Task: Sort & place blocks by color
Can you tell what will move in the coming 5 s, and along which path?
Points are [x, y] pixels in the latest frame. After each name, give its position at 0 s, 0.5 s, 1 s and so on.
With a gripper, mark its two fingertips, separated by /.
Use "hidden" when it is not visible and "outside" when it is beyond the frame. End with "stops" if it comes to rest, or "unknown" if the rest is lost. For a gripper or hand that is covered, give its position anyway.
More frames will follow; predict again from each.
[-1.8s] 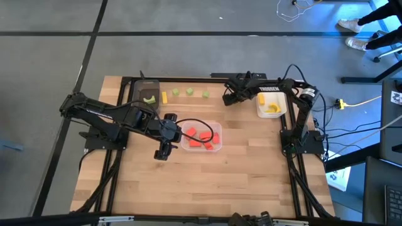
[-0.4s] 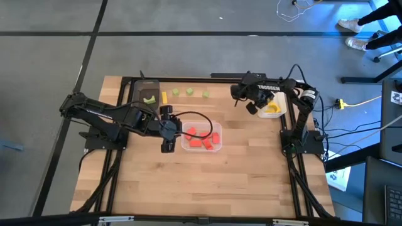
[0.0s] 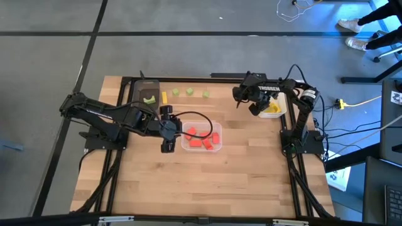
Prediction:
green cylinder block: [175, 92] hidden hidden hidden hidden hidden hidden hidden hidden hidden [146, 90]
robot's left gripper: [180, 124]/[181, 134] [179, 115]/[181, 124] [170, 87]/[175, 93] [175, 79]/[179, 85] [175, 87]/[178, 93] [175, 89]/[178, 95] [174, 90]/[176, 94] [165, 82]/[168, 85] [149, 89]/[152, 92] [146, 91]/[151, 95] [169, 90]/[173, 94]
robot's right gripper: [270, 106]/[277, 99] [267, 104]/[275, 96] [257, 102]/[267, 96] [250, 107]/[259, 100] [249, 108]/[259, 101] [248, 108]/[258, 101] [247, 107]/[257, 100] [241, 115]/[247, 105] [233, 119]/[237, 109] stops

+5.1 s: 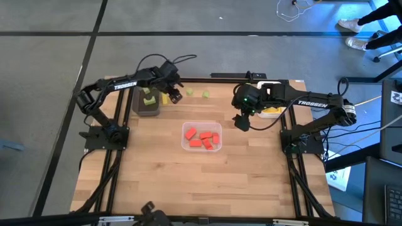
green wedge block: [189, 92] hidden hidden hidden hidden hidden hidden hidden [149, 110] stops
robot's left gripper: [174, 89]/[178, 94] [187, 90]/[190, 95] [188, 88]/[191, 92] [189, 89]/[192, 94] [188, 91]/[191, 94] [174, 88]/[177, 91] [146, 94]/[150, 97] [146, 98]/[150, 102] [157, 89]/[163, 93] [194, 83]/[195, 90] [206, 88]/[205, 94]

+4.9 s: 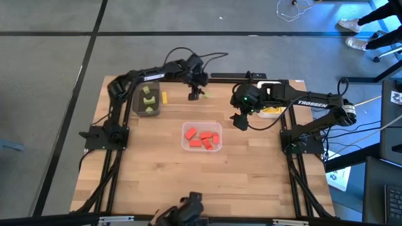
robot's left gripper: [206, 86]/[205, 93] [206, 87]/[204, 93] [206, 89]/[205, 95] [208, 90]/[206, 95] [207, 89]/[206, 95] [201, 88]/[200, 94] [191, 82]/[191, 89] [187, 80]/[187, 86] stops
robot's right gripper: [230, 118]/[234, 108] [230, 118]/[233, 107] [228, 117]/[231, 107] [228, 117]/[231, 106] [228, 117]/[231, 106] [225, 103]/[231, 94] [215, 95]/[220, 88] [207, 96]/[211, 89] [207, 94]/[212, 89] [208, 94]/[209, 94] [211, 93]/[211, 93]

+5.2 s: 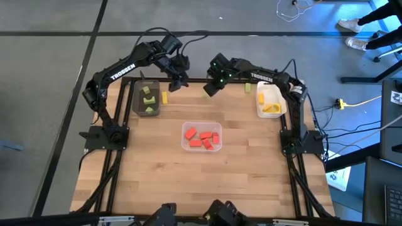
robot's left gripper: [189, 78]/[189, 85] [188, 75]/[189, 81] [187, 75]/[189, 80] [187, 75]/[189, 80] [187, 75]/[189, 80] [187, 75]/[189, 80] [187, 75]/[189, 80] [184, 73]/[186, 79] [194, 83]/[194, 89] [202, 92]/[203, 98] [201, 90]/[202, 95]
robot's right gripper: [209, 91]/[209, 91] [208, 94]/[208, 94] [210, 95]/[210, 95] [204, 94]/[204, 94] [210, 94]/[210, 94] [212, 96]/[212, 96] [206, 95]/[206, 95] [209, 87]/[209, 87] [218, 71]/[218, 71] [227, 66]/[227, 66] [229, 67]/[229, 67]

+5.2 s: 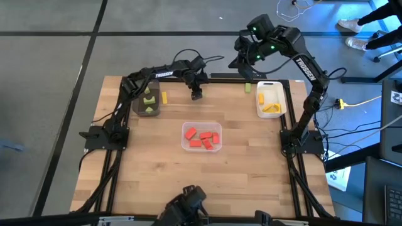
robot's left gripper: [201, 90]/[202, 95] [201, 91]/[202, 96] [204, 91]/[202, 96] [203, 92]/[199, 97] [205, 93]/[201, 98] [202, 94]/[199, 98] [199, 92]/[198, 95] [196, 81]/[195, 85] [186, 75]/[186, 79] stops
robot's right gripper: [229, 68]/[229, 68] [229, 68]/[229, 68] [229, 68]/[229, 68] [229, 68]/[229, 68] [229, 68]/[229, 68] [230, 68]/[230, 68] [231, 66]/[231, 66] [226, 63]/[226, 63] [216, 68]/[218, 63] [209, 84]/[209, 79] [204, 99]/[205, 94]

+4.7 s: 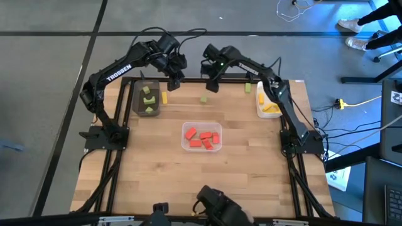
robot's left gripper: [185, 77]/[185, 81] [185, 77]/[185, 81] [185, 77]/[185, 81] [185, 77]/[185, 81] [185, 77]/[185, 80] [185, 76]/[185, 80] [185, 76]/[185, 80] [185, 76]/[185, 80] [180, 77]/[180, 80] [188, 80]/[188, 84] [197, 85]/[196, 89]
robot's right gripper: [207, 90]/[208, 85] [205, 99]/[206, 93] [204, 100]/[205, 95] [211, 94]/[211, 93] [207, 93]/[207, 93] [206, 97]/[206, 97] [211, 99]/[211, 99] [203, 97]/[203, 97] [211, 96]/[211, 96] [216, 81]/[216, 81] [226, 72]/[226, 72]

